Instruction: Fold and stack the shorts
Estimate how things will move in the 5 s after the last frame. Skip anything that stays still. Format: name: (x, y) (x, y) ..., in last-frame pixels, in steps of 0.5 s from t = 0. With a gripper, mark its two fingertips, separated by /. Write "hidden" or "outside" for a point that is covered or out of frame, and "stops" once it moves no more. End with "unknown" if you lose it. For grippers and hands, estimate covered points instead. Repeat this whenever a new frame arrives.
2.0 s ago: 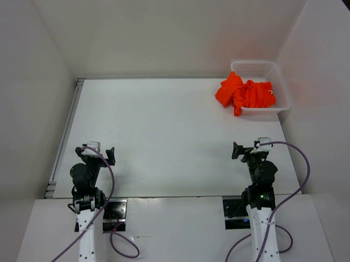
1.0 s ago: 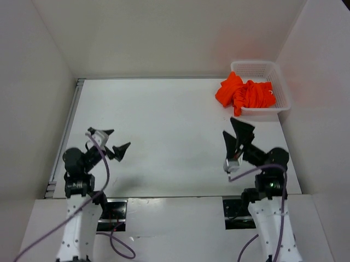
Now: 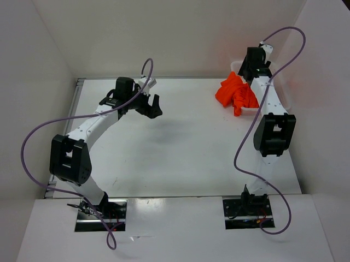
orange shorts: (246, 94) (246, 94) (245, 94) (244, 94) (243, 93) (236, 96) (215, 90) (177, 115) (172, 121) (172, 121) (164, 122)
robot's left gripper: (150, 106)/(162, 113) (150, 109)/(162, 116) (150, 110)/(162, 116) (150, 110)/(162, 116) (150, 108)/(162, 115) (147, 103)/(159, 112) (141, 103)/(154, 113) (131, 102)/(145, 110) (131, 115)/(145, 123) (120, 115)/(135, 121) (100, 113)/(118, 117)
robot's right gripper: (245, 72)/(256, 77) (253, 88)/(264, 93) (247, 94)/(258, 98) (251, 98)/(251, 98) (248, 83)/(248, 83) (250, 58)/(250, 58) (222, 8)/(222, 8) (174, 71)/(192, 71) (181, 137)/(193, 126) (177, 155)/(179, 152) (144, 140)/(144, 140)

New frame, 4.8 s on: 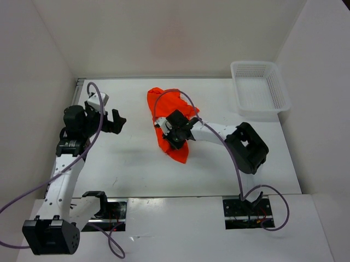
orange shorts: (172, 121) (154, 124) (153, 127) (152, 128) (145, 134) (135, 143) (132, 147) (132, 147) (131, 147) (158, 135) (167, 132)
robot's left gripper: (109, 113)/(125, 119) (82, 104)/(103, 106) (81, 100)/(101, 102) (83, 102)/(103, 105) (85, 103)/(104, 106) (86, 103)/(105, 106) (105, 131)/(120, 133) (107, 145)/(122, 146) (108, 145)/(123, 146) (128, 151)/(141, 156) (159, 147)/(168, 156)
robot's right gripper: (172, 148)/(172, 148) (111, 131)/(119, 120) (157, 118)/(168, 108) (167, 135)/(174, 126) (166, 142)/(166, 142) (132, 135)/(139, 121) (166, 152)/(172, 139) (164, 148)/(167, 141) (163, 143)/(163, 143) (188, 115)/(188, 115) (197, 113)/(197, 113)

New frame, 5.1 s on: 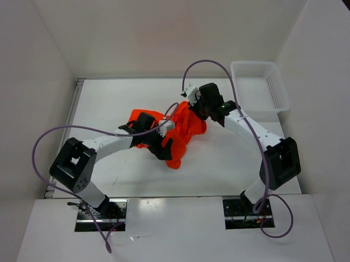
orange shorts: (168, 132) (169, 129) (171, 127) (173, 95) (169, 117) (167, 128) (167, 128) (167, 128) (166, 119) (163, 93) (165, 133)
robot's left gripper: (163, 149)/(172, 158) (170, 152)/(177, 160) (171, 151)/(171, 151) (108, 81)/(108, 81) (124, 134)/(125, 134) (118, 141)/(128, 144) (116, 160)/(131, 163) (124, 167)/(127, 168) (122, 154)/(122, 154) (95, 88)/(95, 88) (111, 155)/(117, 157)
robot's right gripper: (196, 113)/(196, 113) (201, 113)/(201, 113) (202, 111)/(202, 111) (216, 71)/(216, 71) (214, 139)/(221, 124) (201, 116)/(208, 108) (178, 112)/(187, 107) (171, 114)/(178, 113) (173, 102)/(173, 102) (178, 58)/(178, 58) (203, 147)/(206, 142)

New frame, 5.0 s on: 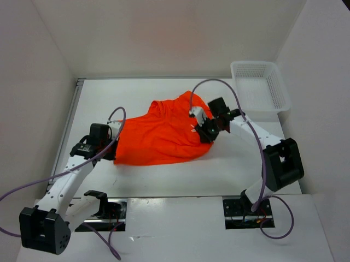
orange shorts: (165, 133) (166, 135) (166, 135) (168, 138) (171, 146) (170, 148) (170, 148) (169, 148) (168, 148) (166, 151) (165, 154)
robot's left gripper: (112, 153)/(116, 154) (113, 160)/(126, 164) (119, 169)/(127, 173) (123, 170)/(123, 170) (121, 174)/(121, 174) (129, 129)/(141, 133) (148, 109)/(160, 115) (148, 108)/(159, 114) (144, 109)/(156, 116) (129, 105)/(143, 110) (129, 110)/(144, 116)
robot's right gripper: (201, 141)/(203, 138) (210, 152)/(213, 145) (207, 149)/(209, 145) (210, 154)/(210, 153) (218, 167)/(218, 161) (190, 127)/(195, 110) (191, 109)/(203, 102) (184, 109)/(195, 104) (184, 112)/(184, 112) (176, 129)/(176, 129) (184, 140)/(186, 129)

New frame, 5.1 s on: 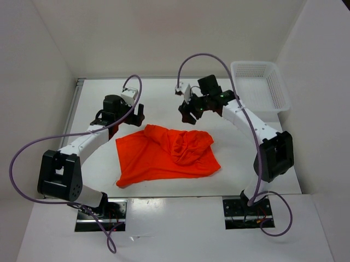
robot's left gripper: (130, 111)/(144, 116) (129, 116)/(143, 121) (130, 117)/(144, 122) (127, 116)/(142, 121) (119, 113)/(134, 117) (154, 132)/(165, 140) (160, 130)/(167, 135) (158, 139)/(164, 144) (160, 140)/(160, 140) (154, 131)/(154, 131) (139, 134)/(146, 137)
robot's right gripper: (182, 122)/(187, 112) (176, 134)/(185, 129) (178, 135)/(180, 134) (162, 111)/(162, 111) (157, 154)/(156, 143) (193, 124)/(199, 115) (205, 131)/(212, 124) (206, 136)/(215, 129) (203, 147)/(210, 140) (206, 144)/(206, 144) (206, 144)/(206, 144)

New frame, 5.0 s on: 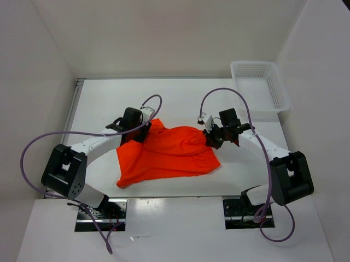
orange shorts: (164, 152) (164, 153) (166, 154) (166, 154) (166, 154) (164, 152) (162, 146) (158, 134) (162, 127) (165, 133) (167, 138)
robot's left gripper: (139, 134)/(145, 137) (151, 125)/(159, 130) (158, 130)/(166, 136) (156, 130)/(161, 134) (155, 133)/(155, 134) (149, 123)/(149, 123) (120, 111)/(120, 111) (116, 106)/(116, 106) (104, 60)/(104, 60) (122, 121)/(122, 121) (121, 137)/(121, 137)
robot's right gripper: (206, 144)/(206, 144) (206, 144)/(206, 144) (206, 146)/(206, 146) (207, 147)/(207, 147) (207, 147)/(207, 147) (206, 146)/(206, 146) (199, 116)/(199, 116) (194, 105)/(194, 105) (205, 91)/(205, 91) (211, 112)/(211, 112) (217, 121)/(217, 121)

